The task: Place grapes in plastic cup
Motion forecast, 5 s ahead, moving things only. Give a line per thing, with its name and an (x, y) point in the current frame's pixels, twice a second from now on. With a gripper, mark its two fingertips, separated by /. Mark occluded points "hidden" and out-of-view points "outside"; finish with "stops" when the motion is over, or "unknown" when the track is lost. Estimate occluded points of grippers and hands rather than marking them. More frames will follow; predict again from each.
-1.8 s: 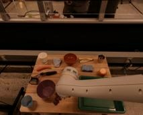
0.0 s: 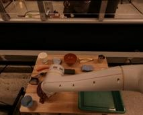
bunch of dark red grapes: (43, 98) (42, 97) (42, 98) (39, 98) (34, 96) (29, 96) (25, 99) (22, 101) (19, 102) (17, 104) (18, 104)
robot's right gripper: (46, 92)/(45, 91) (45, 92)/(44, 91) (45, 92)/(44, 91) (44, 93)/(43, 92) (35, 92)/(34, 91) (31, 91)/(29, 90) (26, 94)/(25, 93) (22, 96)/(21, 95) (19, 98)/(17, 97) (17, 99)/(15, 99) (18, 99)/(17, 98)

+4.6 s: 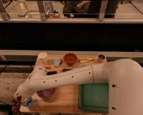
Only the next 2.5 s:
bunch of dark red grapes: (17, 104) (18, 104) (19, 103) (22, 101) stops
robot's right gripper: (17, 99)/(15, 99) (19, 99)/(17, 98) (20, 98)/(19, 97) (23, 97)/(22, 96) (26, 100)/(19, 94) (29, 103)/(13, 92)

